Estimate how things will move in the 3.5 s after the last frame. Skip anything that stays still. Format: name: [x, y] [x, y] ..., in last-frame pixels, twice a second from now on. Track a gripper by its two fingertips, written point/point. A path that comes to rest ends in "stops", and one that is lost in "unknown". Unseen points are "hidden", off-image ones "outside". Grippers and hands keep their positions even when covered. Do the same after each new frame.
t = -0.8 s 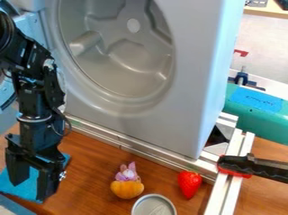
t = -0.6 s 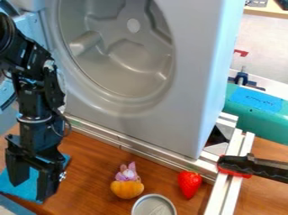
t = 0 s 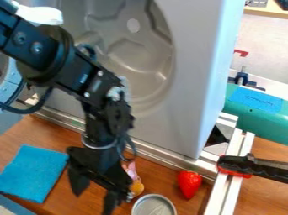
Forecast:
tin can with yellow and green label: [154, 212] [154, 212] [154, 212] [154, 212] [152, 212] [131, 209] [101, 203] [77, 197]
black robot gripper: [77, 195]/[106, 213] [121, 195]/[153, 213] [148, 205]/[181, 213] [149, 213]/[181, 213] [149, 213]/[179, 213] [126, 207]/[156, 212] [92, 194]/[121, 208] [64, 183]/[93, 204]

